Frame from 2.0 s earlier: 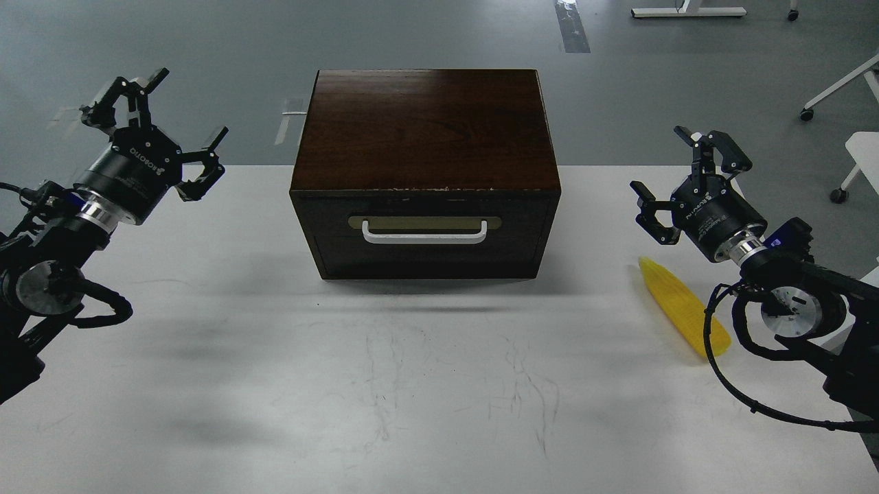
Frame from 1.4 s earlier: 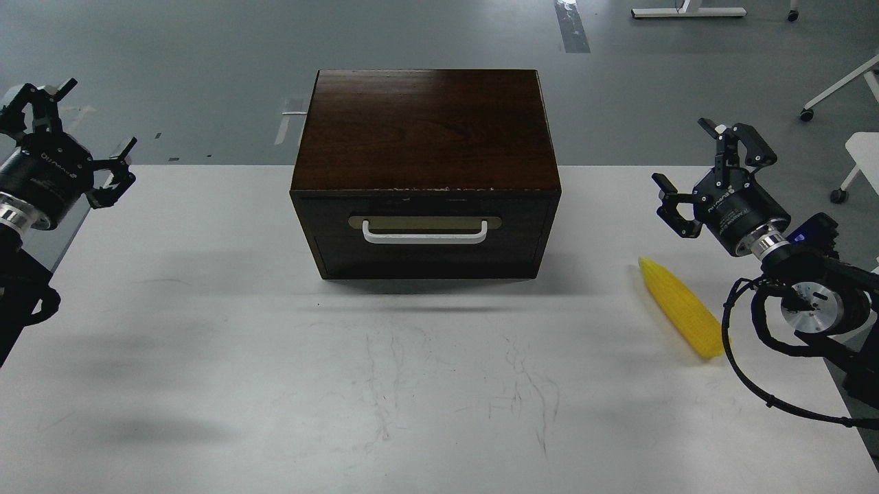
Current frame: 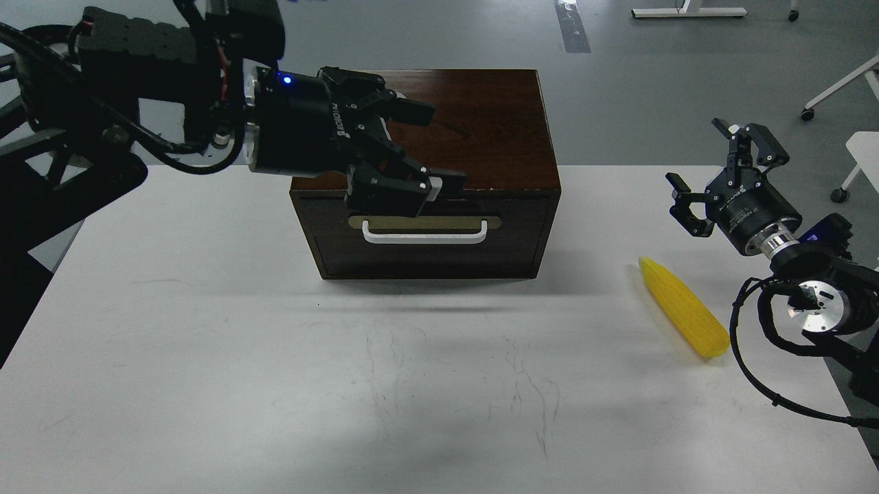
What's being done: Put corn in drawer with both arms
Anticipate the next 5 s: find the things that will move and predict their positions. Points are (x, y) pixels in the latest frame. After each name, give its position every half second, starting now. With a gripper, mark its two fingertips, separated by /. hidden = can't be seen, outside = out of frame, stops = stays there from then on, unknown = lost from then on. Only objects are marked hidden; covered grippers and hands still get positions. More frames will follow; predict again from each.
robot's left gripper: (462, 173)/(433, 113) (456, 256)/(449, 187) (449, 282)/(446, 216) (449, 274)/(443, 212) (439, 285)/(435, 224) (431, 289)/(427, 229) (426, 294)/(422, 235) (430, 301)/(428, 241) (449, 322)/(452, 259) (452, 353)/(460, 287) (449, 370)/(460, 301)
robot's right gripper: (717, 123)/(673, 173) (720, 121)/(675, 170) (725, 121)/(680, 171) (735, 120)/(690, 170) (737, 122)/(692, 172) (737, 123)/(692, 173) (737, 123)/(692, 173) (737, 124)/(692, 174) (738, 124)/(692, 174) (738, 126)/(693, 175) (764, 121)/(716, 171)

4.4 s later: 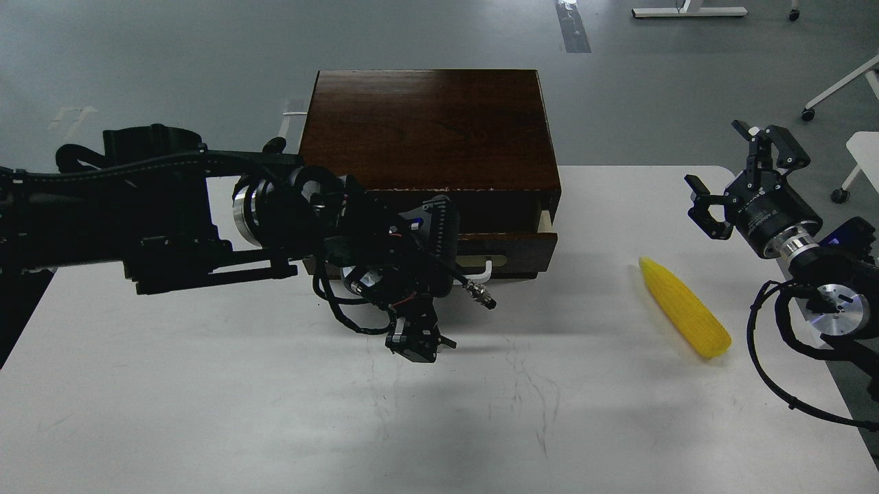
yellow corn cob: (685, 307) (685, 307) (685, 307) (685, 307) (685, 307) (685, 307) (685, 307) (685, 307) (680, 284) (670, 244) (631, 149)
robot's left gripper: (452, 350)/(460, 284) (449, 370)/(460, 301) (529, 329)/(516, 259) outside outside/(252, 4) (182, 50)/(227, 108) (184, 63)/(228, 120) (187, 59)/(232, 116) (184, 55)/(231, 113) stops
robot's right gripper: (738, 125)/(693, 175) (758, 122)/(712, 172) (780, 117)/(731, 168) (780, 120)/(732, 171) (785, 127)/(737, 177) (779, 151)/(753, 204) (753, 237)/(789, 259) (698, 289)/(740, 288) (663, 306)/(688, 302) (677, 313)/(677, 313) (644, 155)/(644, 155)

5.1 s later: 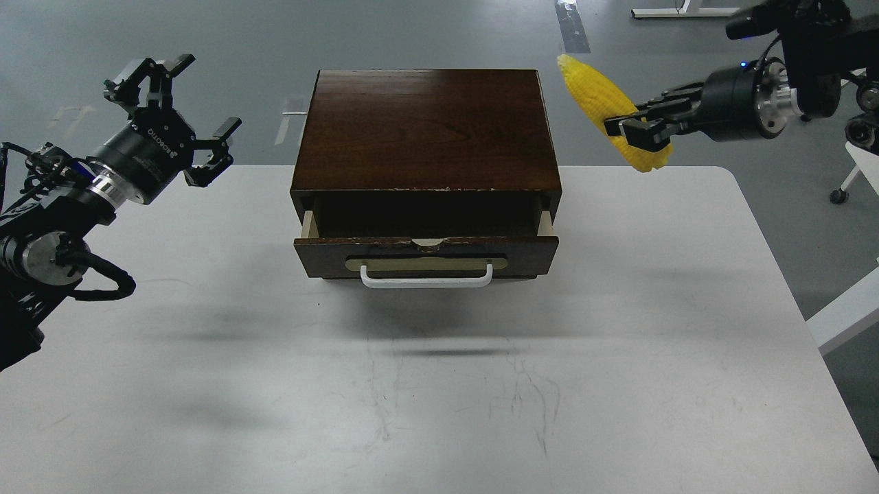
yellow corn cob: (614, 113) (456, 123) (426, 185) (434, 198) (442, 210) (442, 210) (445, 208) (450, 204) hidden hidden hidden
robot's left gripper: (181, 53)/(228, 111) (182, 49)/(229, 107) (170, 43)/(220, 102) (168, 36)/(219, 96) (162, 34)/(214, 94) (158, 34)/(210, 94) (154, 29)/(207, 90) (146, 27)/(200, 88) (141, 22)/(196, 83) (145, 24)/(200, 85) (152, 29)/(206, 89)
robot's right gripper: (618, 127)/(618, 127) (468, 139)/(468, 139) (446, 192)/(446, 192) (459, 210)/(459, 208) (460, 224)/(460, 207) (461, 233)/(461, 200) (462, 235)/(461, 195) (462, 236)/(462, 193) (459, 186)/(472, 139) (545, 4)/(577, 15) (706, 13)/(686, 73)

